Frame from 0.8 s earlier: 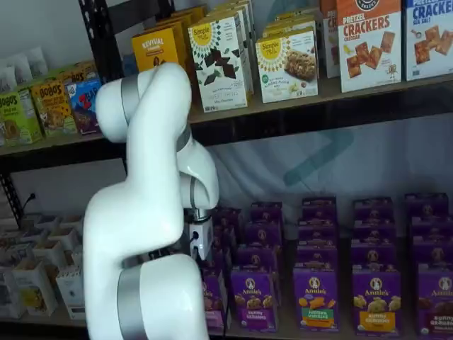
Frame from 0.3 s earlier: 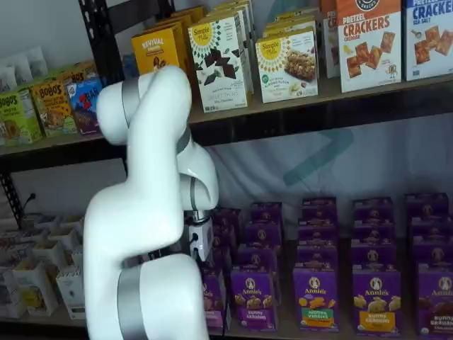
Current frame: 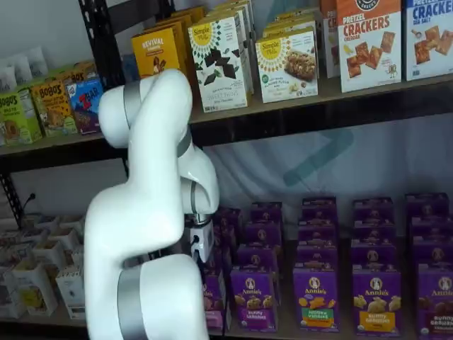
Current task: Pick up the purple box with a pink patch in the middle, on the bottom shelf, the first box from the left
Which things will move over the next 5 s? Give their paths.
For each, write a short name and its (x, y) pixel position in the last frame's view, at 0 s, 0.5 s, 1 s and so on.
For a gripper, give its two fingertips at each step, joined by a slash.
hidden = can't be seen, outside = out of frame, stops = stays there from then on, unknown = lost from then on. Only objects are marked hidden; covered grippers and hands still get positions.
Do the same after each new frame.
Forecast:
gripper: (201, 280)/(209, 260) (205, 283)/(213, 262) (208, 285)/(215, 265) (208, 289)/(216, 269) (208, 293)/(215, 273) (207, 294)/(214, 274) (206, 296)/(213, 276) (207, 296)/(214, 277) (207, 296)/(213, 280) (207, 295)/(212, 283) (208, 294)/(211, 284)

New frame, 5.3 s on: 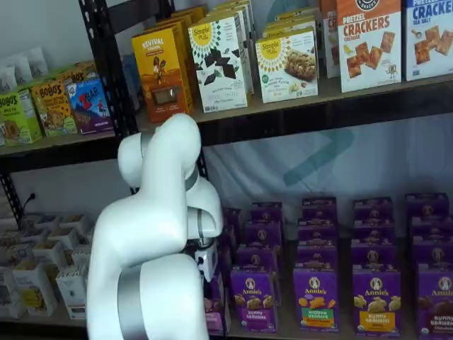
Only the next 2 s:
gripper: (209, 294)/(211, 286) (208, 294)/(211, 286) (208, 293)/(211, 285) (206, 290)/(209, 282) (203, 284)/(206, 275)

